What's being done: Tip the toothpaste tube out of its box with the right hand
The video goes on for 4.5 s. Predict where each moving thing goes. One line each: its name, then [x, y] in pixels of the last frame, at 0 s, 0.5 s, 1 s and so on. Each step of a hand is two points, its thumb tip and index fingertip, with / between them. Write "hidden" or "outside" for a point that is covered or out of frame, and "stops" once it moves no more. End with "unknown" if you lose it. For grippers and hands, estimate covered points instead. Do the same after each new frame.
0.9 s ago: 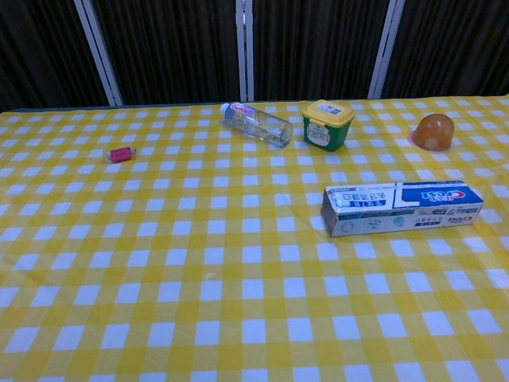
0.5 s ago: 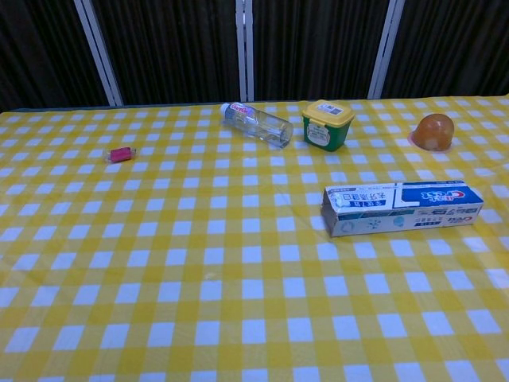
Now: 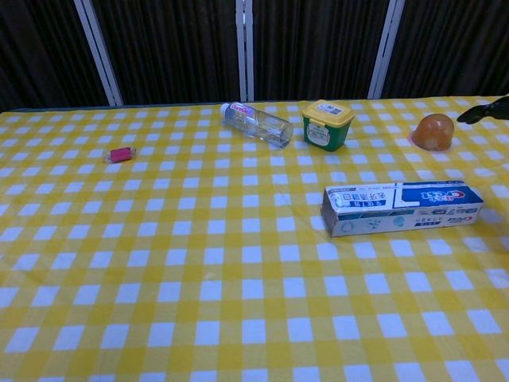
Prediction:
blue and white toothpaste box: [402, 208] [402, 208] [400, 206] [398, 173] [389, 78] [372, 13] [384, 2] [426, 66] [406, 196] [407, 211]
right robot hand: [507, 187]/[458, 120] [467, 218]/[416, 161] [429, 219]/[395, 179] [417, 178]/[390, 145] [420, 78]/[383, 49] outside outside [462, 57]/[428, 22] [446, 166]/[397, 101] [499, 168]/[444, 66]

